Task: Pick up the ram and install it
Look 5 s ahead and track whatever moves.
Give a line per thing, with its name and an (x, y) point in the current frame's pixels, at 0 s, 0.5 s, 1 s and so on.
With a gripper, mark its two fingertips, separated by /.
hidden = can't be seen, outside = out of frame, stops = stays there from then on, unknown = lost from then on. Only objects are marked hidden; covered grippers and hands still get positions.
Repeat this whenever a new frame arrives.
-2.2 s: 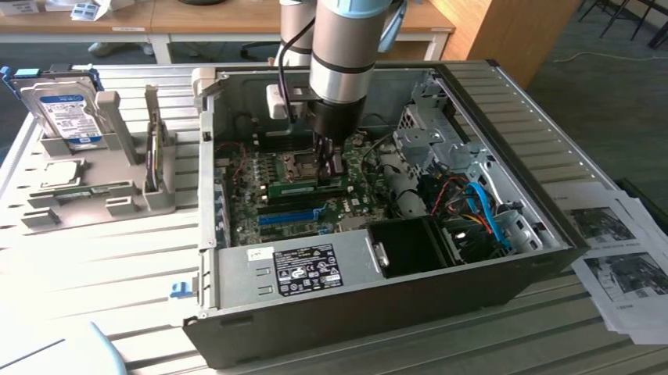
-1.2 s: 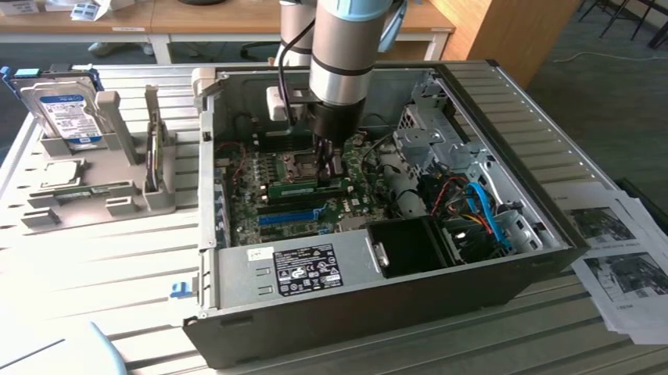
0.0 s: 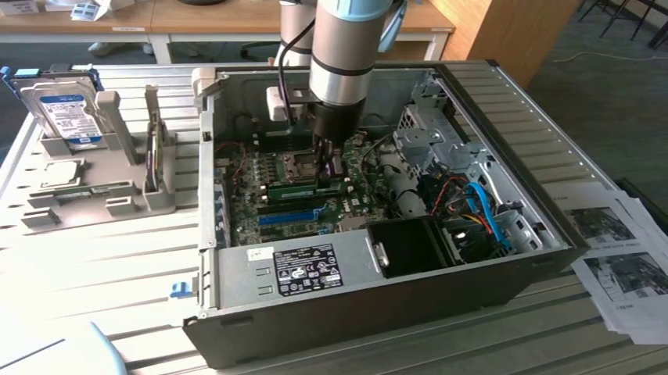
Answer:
black two-finger gripper: (324, 189)/(323, 184) (324, 189)/(323, 182) (324, 187)/(323, 179) (325, 184)/(324, 175) (325, 182)/(324, 172) (325, 179)/(324, 170) (326, 177)/(325, 167) (327, 174)/(325, 165) (327, 172)/(325, 162) stops

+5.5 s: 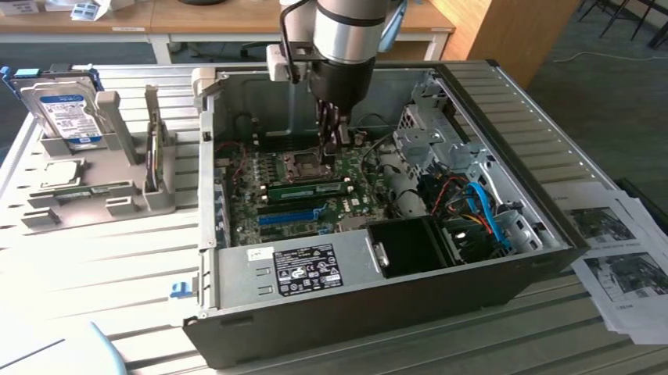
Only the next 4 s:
black two-finger gripper: (328, 164)/(326, 154) (328, 161)/(326, 151) (328, 157)/(327, 148) (329, 154)/(327, 145) (330, 150)/(328, 141) (331, 146)/(329, 137) (331, 143)/(329, 134) (331, 140)/(329, 130) (332, 137)/(330, 127)

